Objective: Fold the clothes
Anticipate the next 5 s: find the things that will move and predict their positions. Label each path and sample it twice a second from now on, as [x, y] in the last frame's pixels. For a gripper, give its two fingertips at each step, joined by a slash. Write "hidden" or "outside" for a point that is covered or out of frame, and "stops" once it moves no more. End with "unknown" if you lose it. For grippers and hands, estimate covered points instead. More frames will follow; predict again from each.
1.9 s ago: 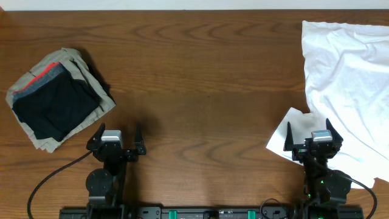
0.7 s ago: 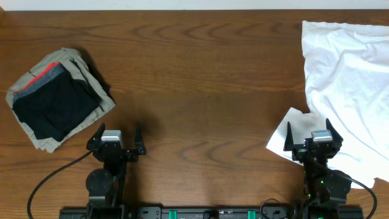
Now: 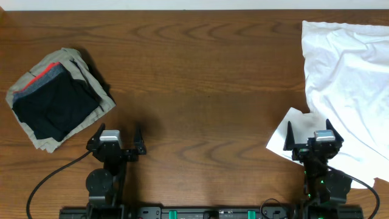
white t-shirt: [349, 102] [349, 102] [349, 102] [349, 102] [345, 98] [318, 88] [272, 89] [268, 91] [265, 92] [264, 90] [258, 88]
robot's left gripper: [105, 125]/[137, 124] [100, 127]/[132, 123] [113, 119]/[144, 115] [115, 119]/[145, 116] [116, 119]/[146, 116] [116, 119]/[146, 115] [115, 117]/[146, 113] [132, 117]/[157, 115] [198, 113]/[198, 113] [202, 120]/[203, 120] [172, 95]/[173, 95]
robot's right gripper: [291, 122]/[326, 121] [301, 114]/[337, 118] [303, 109]/[336, 116] [298, 130]/[328, 139] [301, 123]/[301, 123] [243, 100]/[243, 100] [191, 54]/[211, 50] [260, 69]/[289, 72] [287, 80]/[316, 87] [287, 82]/[316, 89] [286, 86]/[315, 93]

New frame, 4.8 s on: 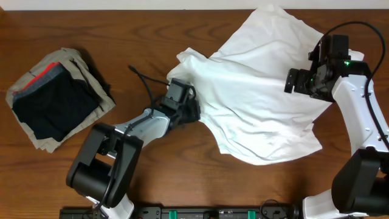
white t-shirt: [264, 89] [249, 87] [235, 84] [224, 82] [224, 82] [221, 82] [216, 83] [213, 84] [213, 84] [213, 84] [216, 87]
robot's left gripper: [194, 109]/[195, 109] [139, 81]/[140, 81] [154, 83]/[162, 80] [177, 142]/[193, 140] [175, 149]/[195, 142] [184, 150]/[185, 150] [148, 134]/[149, 134] [147, 132]/[147, 132] [147, 133]/[147, 132] [146, 133]/[147, 132] [141, 129]/[142, 129]
robot's right gripper: [287, 85]/[316, 92] [285, 84]/[314, 91] [293, 78]/[323, 86] [316, 80]/[345, 90] [314, 81]/[344, 91] [314, 81]/[343, 91] [314, 82]/[343, 92] [304, 103]/[331, 113] [311, 109]/[320, 113] [310, 106]/[327, 112] [317, 122]/[317, 122]

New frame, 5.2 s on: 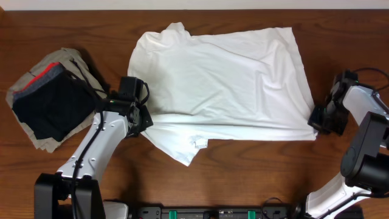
robot's left gripper: [138, 125]/[138, 124] [138, 145]/[157, 138] [146, 144]/[163, 136] [154, 137]/[165, 132] [164, 149]/[164, 149] [159, 133]/[160, 133] [147, 133]/[148, 133] [135, 112]/[135, 112] [141, 98]/[141, 97] [146, 90]/[147, 90] [140, 101]/[150, 97]
robot's right gripper: [317, 132]/[317, 132] [317, 135]/[317, 135] [317, 135]/[317, 135] [317, 135]/[317, 135] [315, 134]/[315, 134] [319, 122]/[319, 122] [326, 126]/[326, 126] [329, 115]/[329, 115] [319, 101]/[319, 101] [304, 93]/[304, 93] [305, 96]/[309, 98]

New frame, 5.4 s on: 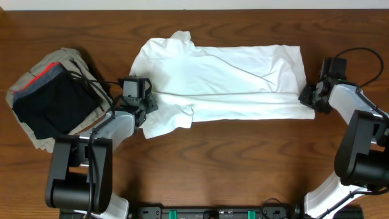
white t-shirt: [216, 84] [214, 90] [213, 95] stops
robot's left gripper: [140, 103]/[150, 99] [135, 112]/[149, 107] [129, 107]/[145, 101] [127, 123]/[150, 115] [126, 146]/[149, 135] [138, 145]/[151, 138] [156, 132]/[156, 132] [152, 96]/[152, 96] [147, 115]/[148, 115] [134, 132]/[138, 130] [125, 128]/[137, 123]
robot's right gripper: [306, 100]/[312, 103] [306, 109]/[311, 112] [305, 119]/[308, 121] stops

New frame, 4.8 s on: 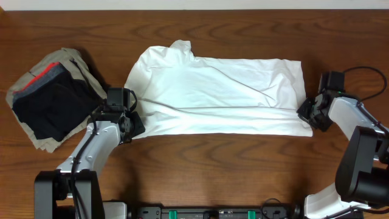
white t-shirt: [211, 94] [215, 99] [215, 99] [215, 99] [215, 99] [216, 98] [219, 96] stops
robot's left gripper: [126, 131]/[138, 126] [121, 106]/[131, 101] [133, 75]/[143, 73] [147, 50]/[156, 50] [148, 51]/[156, 51] [148, 54]/[156, 54] [147, 46]/[156, 47] [155, 43]/[164, 43] [164, 44]/[172, 45] [170, 42]/[183, 45] [177, 49]/[190, 52]
robot's right gripper: [305, 120]/[308, 123] [305, 127]/[312, 131] [318, 73]/[337, 81] [295, 73]/[310, 77] [288, 84]/[301, 87] [296, 85]/[296, 85] [308, 63]/[308, 63] [306, 68]/[306, 68] [306, 71]/[306, 71] stops

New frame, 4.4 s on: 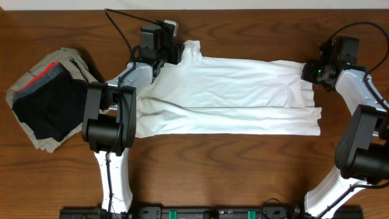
white t-shirt: [220, 95] [220, 95] [221, 95] [220, 96] [222, 105] [224, 110] [225, 112] stops
robot's left gripper: [171, 42]/[183, 45] [175, 48]/[188, 52] [184, 50]/[184, 50] [180, 52]/[180, 52] [175, 79]/[176, 79] [173, 92]/[173, 92] [177, 105]/[179, 105] [169, 109]/[173, 109] [170, 86]/[174, 87] [173, 89]/[177, 89] [177, 90]/[184, 91]
robot's right gripper: [306, 72]/[306, 72] [306, 73]/[306, 73] [306, 74]/[306, 74] [304, 81]/[304, 81] [310, 85]/[310, 85] [310, 97]/[310, 97] [317, 104]/[317, 104] [324, 109]/[331, 112] [315, 98]/[317, 98] [304, 100]/[306, 101] [297, 110]/[301, 111]

